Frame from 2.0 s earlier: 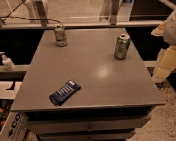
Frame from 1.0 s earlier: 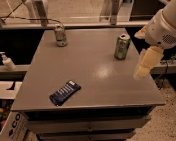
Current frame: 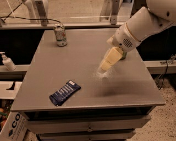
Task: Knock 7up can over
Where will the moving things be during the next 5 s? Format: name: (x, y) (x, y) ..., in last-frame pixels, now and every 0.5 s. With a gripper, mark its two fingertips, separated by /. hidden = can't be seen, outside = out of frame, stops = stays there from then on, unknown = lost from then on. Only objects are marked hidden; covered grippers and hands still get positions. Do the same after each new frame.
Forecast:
robot gripper: (101, 71)/(107, 42) (97, 70)/(104, 41) (89, 69)/(98, 40) (80, 62)/(92, 37) (71, 53)/(86, 34) (64, 48)/(81, 32) (64, 49)/(81, 32) (59, 49)/(77, 33) (55, 47)/(73, 33) (52, 43)/(68, 31) (51, 38)/(62, 29)

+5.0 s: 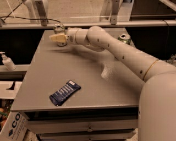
white and green 7up can: (60, 35) (61, 35) (62, 34) (62, 33) (63, 34) (68, 41) (73, 46) (74, 45) (77, 41) (84, 28) (85, 18)
robot gripper: (51, 38)/(62, 29) (53, 35)/(56, 32) (54, 34)/(57, 31) (55, 34)/(57, 30) (56, 36)/(58, 32) (61, 44)/(63, 40) (67, 51)/(69, 45) (68, 50)/(70, 44) (70, 46)/(72, 40) (77, 32)/(79, 26) (77, 21)/(79, 16)

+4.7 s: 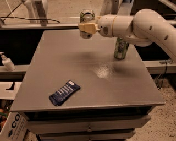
white and green 7up can: (87, 24) (85, 16) (84, 17) (84, 22) (83, 29) (82, 37) (81, 44) (81, 49) (80, 52) (79, 53) (79, 55)
robot gripper: (79, 27)/(81, 21) (76, 18)/(79, 14) (75, 20)/(78, 15) (76, 27)/(78, 22) (77, 36)/(78, 29) (77, 45)/(79, 38) (77, 51)/(79, 44) (78, 56)/(79, 49) (78, 59)/(79, 52) (78, 61)/(79, 54) (78, 64)/(78, 51)

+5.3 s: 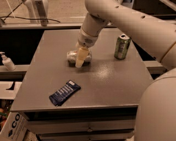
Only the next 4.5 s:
robot gripper: (78, 67)/(78, 48) (80, 65)/(82, 44) (83, 63)/(87, 40) (85, 62)/(91, 37) (86, 61)/(95, 37) (85, 62)/(94, 37) (84, 65)/(95, 40) (87, 73)/(100, 48) (91, 75)/(106, 52) (94, 76)/(109, 52)

